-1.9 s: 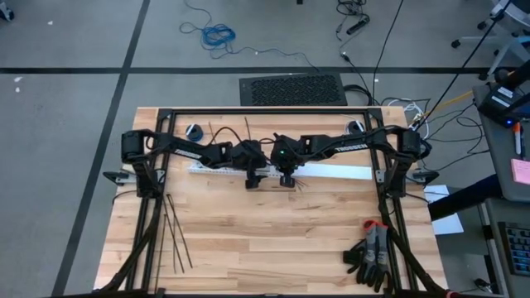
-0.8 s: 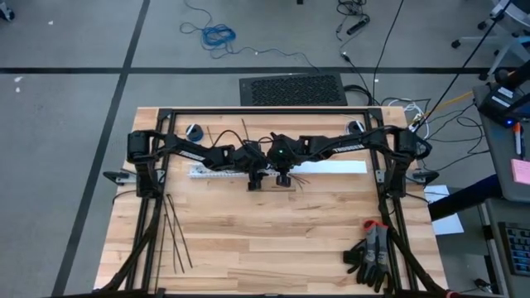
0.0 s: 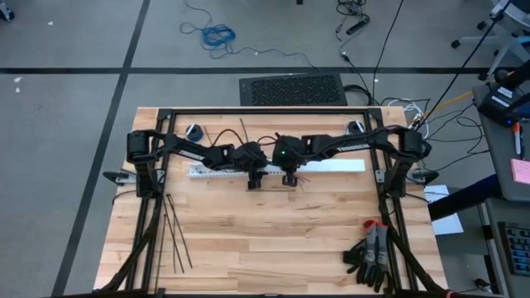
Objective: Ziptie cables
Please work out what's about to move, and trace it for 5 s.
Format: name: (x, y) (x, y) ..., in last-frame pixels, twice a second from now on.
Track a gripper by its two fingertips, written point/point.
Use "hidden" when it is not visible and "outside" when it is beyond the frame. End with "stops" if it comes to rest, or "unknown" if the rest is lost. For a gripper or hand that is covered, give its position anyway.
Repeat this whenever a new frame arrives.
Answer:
black zip tie: (212, 151) (210, 149) (214, 142) (215, 141) (217, 145) (217, 145) (219, 144) (221, 141) (220, 144) (218, 149) (219, 151)
robot's left gripper: (267, 163)/(267, 173) (263, 158)/(264, 171) (253, 153)/(254, 168) (252, 157)/(253, 169) (257, 162)/(259, 172) (256, 157)/(258, 169) (258, 158)/(259, 173) (260, 153)/(260, 168) (259, 155)/(259, 169) (260, 162)/(262, 173) (263, 163)/(265, 174)
robot's right gripper: (280, 168)/(280, 168) (278, 168)/(278, 168) (279, 167)/(279, 167) (278, 166)/(278, 166) (271, 164)/(271, 164) (272, 167)/(272, 167) (273, 167)/(273, 167) (274, 167)/(274, 167) (275, 168)/(275, 168) (272, 167)/(272, 167) (271, 161)/(271, 161)

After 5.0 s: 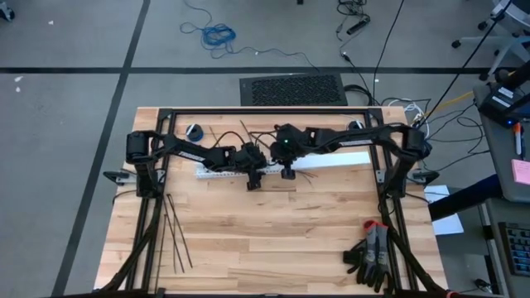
white perforated metal rail: (282, 164) (282, 164) (277, 165) (277, 166) (278, 167) (282, 171) (286, 175) (287, 176) (288, 177) (289, 173) (290, 167)
black zip tie: (252, 146) (252, 146) (251, 146) (258, 143) (264, 141) (268, 144) (272, 147) (274, 147) (274, 147) (271, 147) (268, 145)
black zip tie: (219, 151) (219, 151) (219, 151) (225, 141) (231, 133) (235, 137) (239, 140) (239, 141) (238, 141) (235, 143) (231, 147)
robot's left gripper: (263, 163)/(265, 174) (262, 163)/(264, 174) (262, 162)/(264, 173) (258, 152)/(259, 167) (250, 145)/(251, 160) (251, 155)/(253, 167) (255, 161)/(258, 173) (257, 155)/(258, 168) (253, 161)/(257, 174) stops
robot's right gripper: (271, 161)/(271, 161) (278, 166)/(278, 166) (270, 168)/(270, 168) (272, 168)/(272, 168) (273, 168)/(273, 168) (275, 168)/(275, 168) (277, 163)/(277, 163) (281, 164)/(281, 164) (281, 158)/(281, 158) (279, 181)/(279, 181) (287, 175)/(287, 175)

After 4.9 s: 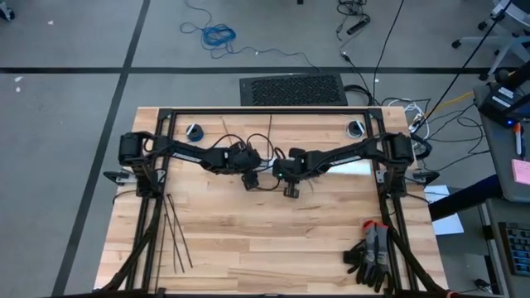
black zip tie: (268, 145) (267, 147) (267, 148) (269, 147) (272, 144) (261, 148) stops
black zip tie: (231, 147) (230, 151) (230, 152) (233, 148) (234, 147) (228, 162) (226, 166) (225, 165) (223, 164) stops
robot's left gripper: (252, 160)/(256, 172) (253, 162)/(257, 174) (255, 163)/(258, 176) (256, 167)/(258, 186) (257, 156)/(259, 176) (251, 164)/(253, 184) (261, 160)/(264, 180) (265, 163)/(268, 182) (264, 163)/(268, 180) stops
robot's right gripper: (287, 176)/(287, 176) (285, 178)/(285, 178) (284, 178)/(284, 178) (284, 181)/(284, 181) (284, 184)/(284, 184) (284, 184)/(284, 184) (282, 186)/(282, 186) (283, 176)/(283, 176) (282, 166)/(282, 166) (277, 169)/(277, 169) (271, 177)/(271, 177)

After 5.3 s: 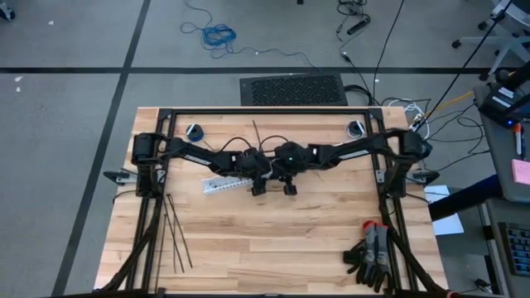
robot's left gripper: (264, 167)/(266, 178) (264, 167)/(266, 178) (264, 167)/(267, 178) (265, 166)/(268, 178) (265, 166)/(267, 178) (266, 166)/(268, 178) (269, 166)/(271, 178) (269, 166)/(271, 178) (265, 163)/(267, 179) (251, 163)/(254, 179) (250, 165)/(252, 178)
robot's right gripper: (269, 179)/(269, 179) (276, 169)/(276, 169) (266, 173)/(266, 173) (277, 167)/(277, 167) (269, 166)/(269, 166) (282, 161)/(282, 161) (282, 164)/(282, 164) stops

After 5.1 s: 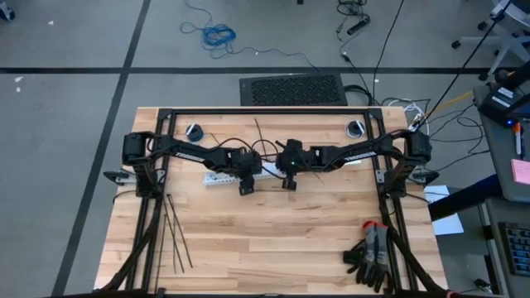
robot's left gripper: (250, 167)/(253, 178) (252, 168)/(254, 179) (254, 168)/(256, 179) (255, 169)/(256, 179) (255, 168)/(258, 180) (261, 164)/(264, 178) stops
robot's right gripper: (278, 168)/(278, 168) (267, 168)/(267, 168) (269, 173)/(269, 173) (262, 173)/(262, 173) (270, 170)/(270, 170) (272, 168)/(272, 168) (272, 169)/(272, 169) (270, 170)/(270, 170) (268, 169)/(268, 169) (273, 164)/(273, 164) (267, 168)/(267, 168)

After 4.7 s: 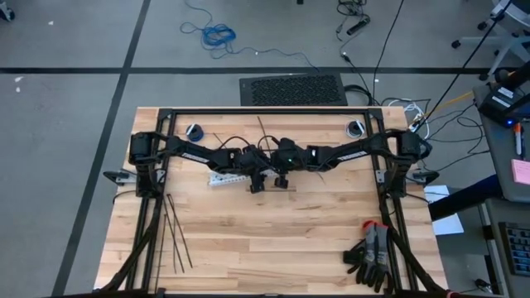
bundle of thin cables: (272, 165) (270, 164) (269, 164) (270, 164) (272, 163) (272, 162) (271, 160) (271, 159) (271, 155) stops
robot's left gripper: (263, 167)/(265, 177) (264, 165)/(266, 177) (258, 161)/(260, 173) (261, 162)/(263, 174) (263, 162)/(266, 174) (262, 162)/(265, 174) (262, 157)/(264, 172) (252, 154)/(254, 170) (247, 156)/(250, 169) (251, 161)/(253, 171) (253, 162)/(255, 172)

